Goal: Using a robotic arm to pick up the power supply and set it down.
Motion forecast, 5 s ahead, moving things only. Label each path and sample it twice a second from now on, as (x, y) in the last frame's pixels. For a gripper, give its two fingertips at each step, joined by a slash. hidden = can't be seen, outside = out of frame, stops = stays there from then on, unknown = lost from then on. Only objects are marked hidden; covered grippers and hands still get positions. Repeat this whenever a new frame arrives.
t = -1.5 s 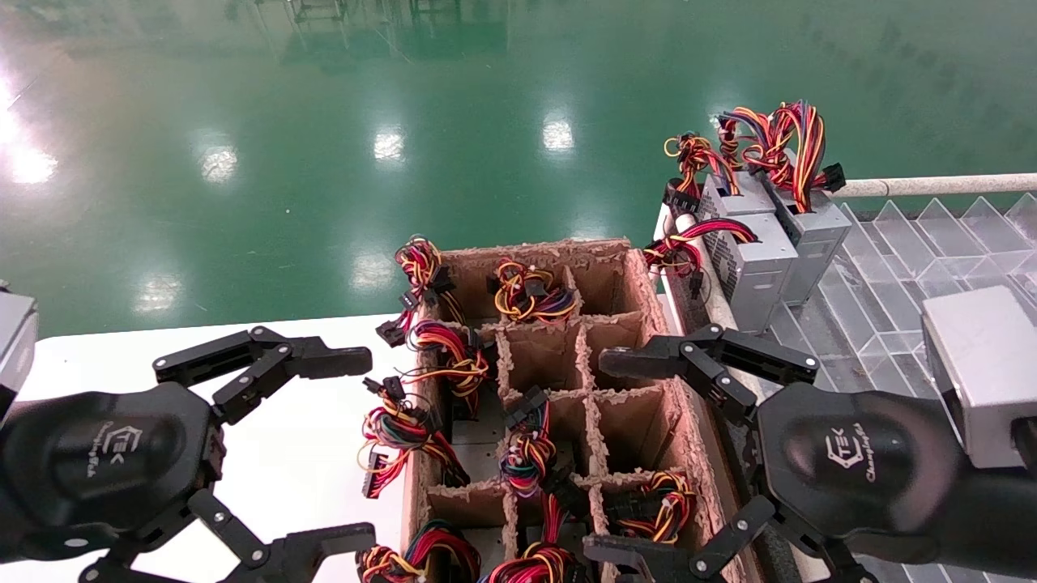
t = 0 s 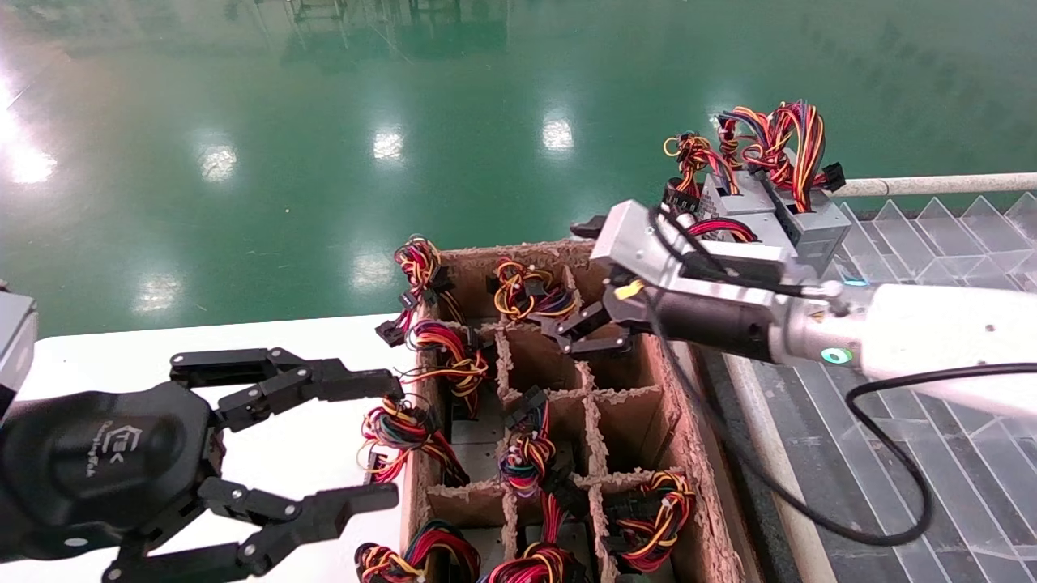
grey power supply with coloured cables: (536, 311) (536, 311) (536, 311) (536, 311) (536, 308) (570, 244) (653, 136) (865, 131) (939, 213) (871, 255) (878, 248)
robot's left gripper: (386, 508)/(387, 387) (399, 471)/(399, 416) (402, 448)/(402, 436) stops
robot's right gripper: (541, 338)/(570, 269) (553, 343)/(578, 282) (546, 328)/(566, 284) (543, 317)/(552, 298) (540, 299)/(543, 294) (543, 179)/(545, 176) outside outside (1000, 58)/(1005, 54) (952, 131)/(957, 128) (935, 120)/(940, 117)

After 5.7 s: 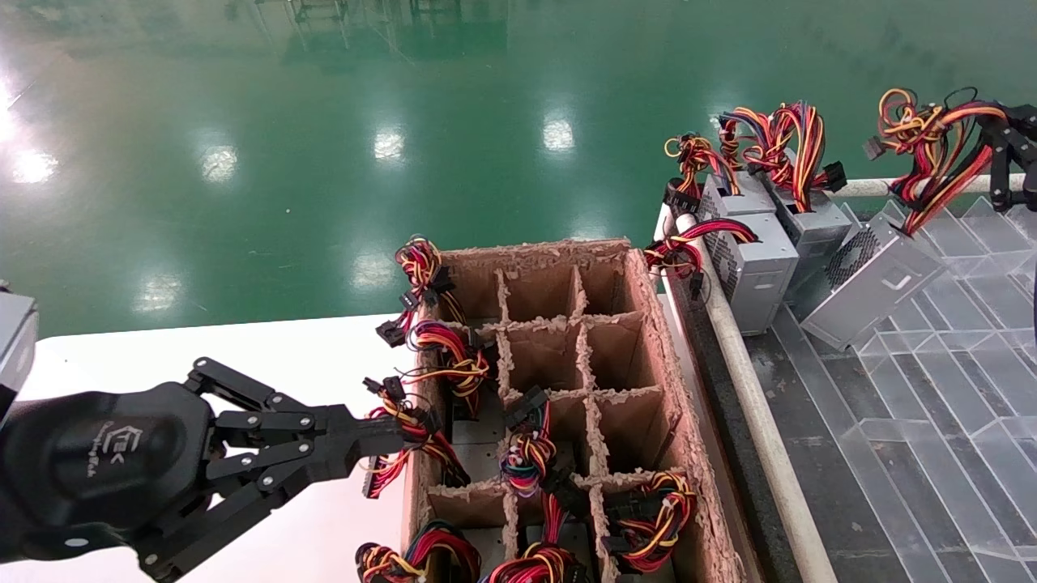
grey power supply with coloured cables: (888, 249) (868, 253) (842, 267) (843, 270) (842, 275) (839, 281) stops
robot's right gripper: (967, 130)/(971, 128) (924, 141)/(928, 139) (865, 159)/(869, 156) (837, 171)/(840, 169) (827, 170)/(840, 160) (820, 205)/(857, 175) (830, 244)/(883, 196) (853, 262)/(912, 205) (879, 263)/(939, 202) (853, 222)/(916, 157) (761, 293)/(806, 229)

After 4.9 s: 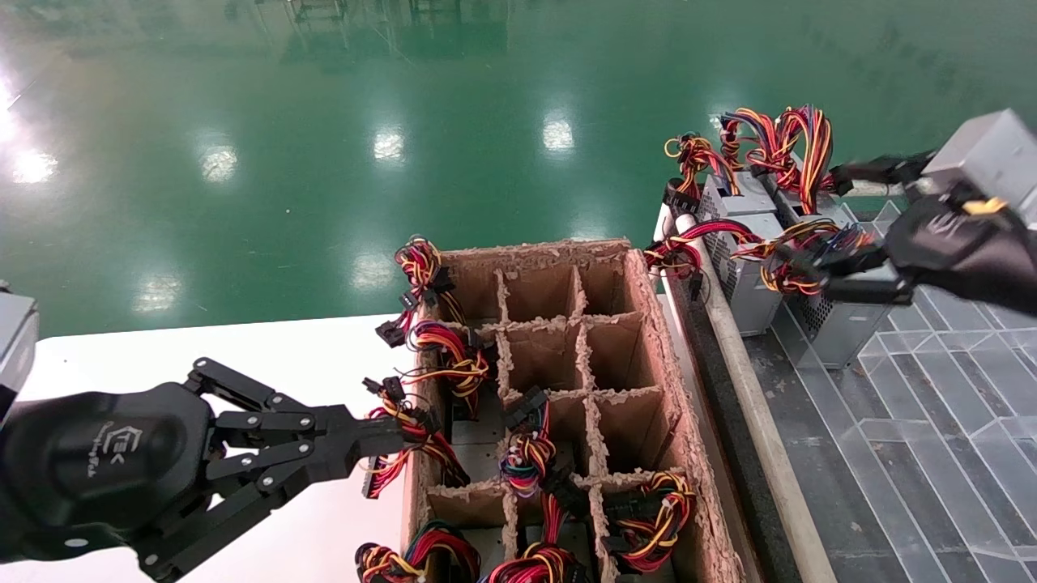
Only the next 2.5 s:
robot's left gripper: (403, 446)/(402, 438) (402, 447)/(402, 437) (401, 462)/(401, 423) (389, 501)/(390, 393) (373, 530)/(376, 373) (368, 538)/(372, 369)
robot's right gripper: (779, 278)/(828, 215) (696, 354)/(730, 283) (632, 440)/(654, 345) (602, 553)/(607, 408) outside/(601, 424) (601, 574)/(602, 419)

